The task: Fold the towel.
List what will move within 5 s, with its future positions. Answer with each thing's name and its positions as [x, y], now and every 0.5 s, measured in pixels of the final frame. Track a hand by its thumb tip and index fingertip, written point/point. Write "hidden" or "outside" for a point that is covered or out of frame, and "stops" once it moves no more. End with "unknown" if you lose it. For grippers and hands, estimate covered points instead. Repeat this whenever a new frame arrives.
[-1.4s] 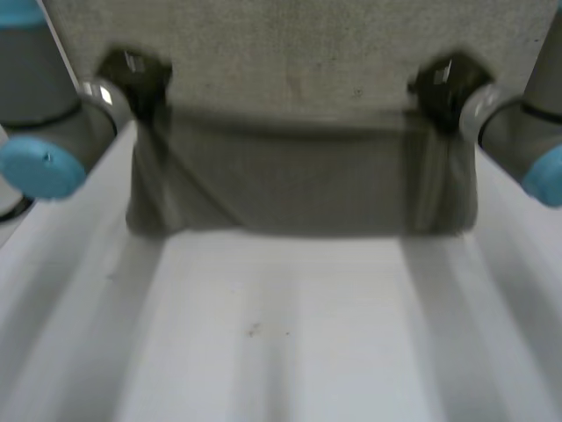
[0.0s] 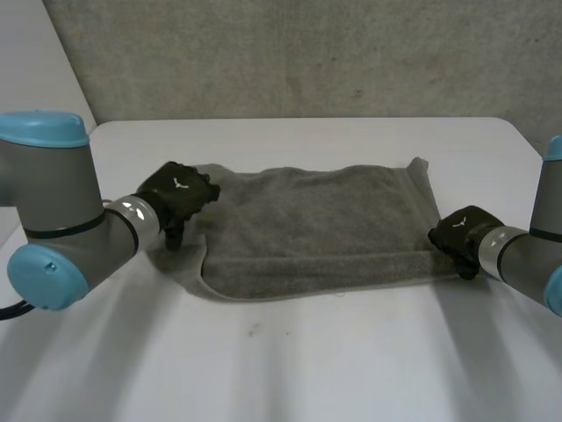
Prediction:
gray towel: [306, 229] [306, 229] [306, 229] [316, 223] [315, 213] [314, 196] [321, 201] [330, 229] [330, 229] [325, 224] [331, 236]
left robot hand: [173, 246]/[216, 191] [170, 250]/[207, 206] [166, 254]/[198, 221] [104, 215]/[122, 197] [121, 172]/[134, 154] [134, 168]/[145, 152] [140, 189]/[151, 173] [139, 213]/[150, 194] stops
right robot hand: [460, 271]/[433, 240] [460, 273]/[433, 241] [461, 274]/[433, 242] [493, 245]/[472, 216] [487, 196]/[467, 171] [468, 202]/[449, 176] [465, 251]/[439, 209] [484, 319]/[448, 259] [481, 316]/[458, 274] [476, 279]/[458, 254] [485, 270]/[461, 244]

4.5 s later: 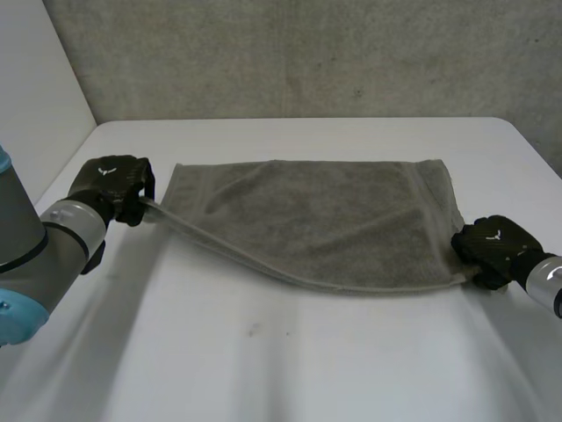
gray towel: [325, 224] [331, 236] [337, 247] [337, 245] [333, 233] [346, 233] [368, 240] [375, 245] [330, 246] [331, 246] [319, 248]
left robot hand: [140, 216]/[151, 198] [139, 217]/[152, 197] [139, 218]/[153, 197] [148, 216]/[165, 182] [164, 212]/[186, 158] [169, 214]/[192, 147] [168, 221]/[189, 145] [166, 227]/[185, 144] [178, 235]/[198, 152] [260, 251]/[286, 173] [225, 199]/[244, 108]
right robot hand: [476, 279]/[458, 254] [485, 270]/[461, 244] [494, 260]/[464, 234] [488, 245]/[458, 208] [472, 226]/[446, 170] [488, 210]/[467, 152] [526, 196]/[508, 148] [498, 205]/[481, 169] [288, 285]/[265, 257] [416, 278]/[391, 221] [376, 226]/[354, 193]

